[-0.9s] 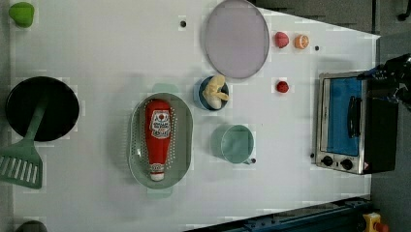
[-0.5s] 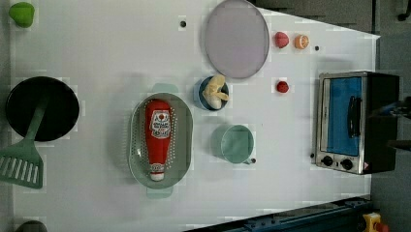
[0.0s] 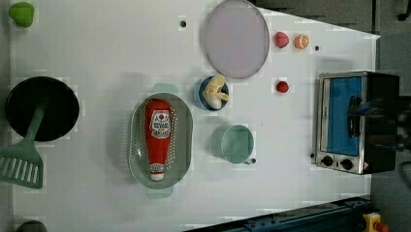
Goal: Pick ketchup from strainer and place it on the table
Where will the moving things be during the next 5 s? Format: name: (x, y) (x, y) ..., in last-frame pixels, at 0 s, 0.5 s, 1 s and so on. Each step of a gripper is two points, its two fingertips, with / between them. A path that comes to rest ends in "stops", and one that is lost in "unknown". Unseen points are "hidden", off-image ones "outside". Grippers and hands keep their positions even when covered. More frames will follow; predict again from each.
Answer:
red ketchup bottle: (158, 137) (158, 137) (158, 137) (158, 137) (158, 137) (162, 137) (167, 138) (172, 139) (199, 126) (255, 92) (318, 74)
black robot gripper: (347, 113)/(353, 111) (260, 136)/(264, 133) (205, 152)/(209, 154) (165, 160)/(170, 163) (154, 150)/(162, 153) (155, 146)/(167, 149) (157, 144)/(173, 147) (159, 143)/(179, 145) (184, 128)/(206, 130) (240, 94)/(262, 95) (305, 74)/(325, 75)

